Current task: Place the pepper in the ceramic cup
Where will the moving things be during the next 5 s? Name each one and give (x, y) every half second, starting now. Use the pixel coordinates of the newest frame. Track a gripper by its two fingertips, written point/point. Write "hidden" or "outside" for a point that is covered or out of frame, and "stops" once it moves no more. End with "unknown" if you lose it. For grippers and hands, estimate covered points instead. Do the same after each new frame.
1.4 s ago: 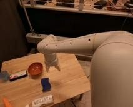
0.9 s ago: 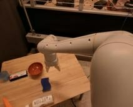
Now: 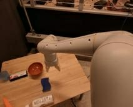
robot's right gripper: (46, 70)/(59, 69) (46, 70)/(59, 69) (38, 77)/(51, 73) (22, 87)/(36, 80) (5, 95)/(21, 86) outside/(11, 89) outside/(9, 89) outside/(8, 91) outside/(7, 95) outside/(8, 96) outside/(4, 98)

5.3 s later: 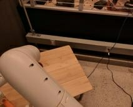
orange pepper: (9, 105) (8, 105) (8, 105) (7, 105) (7, 105) (5, 106) (3, 106) (3, 106) (4, 106) (4, 106) (6, 105)
robot's right gripper: outside/(1, 101) outside/(0, 103) outside outside/(3, 100) outside/(6, 96) outside/(6, 96) outside/(5, 96) outside/(4, 100) outside outside outside

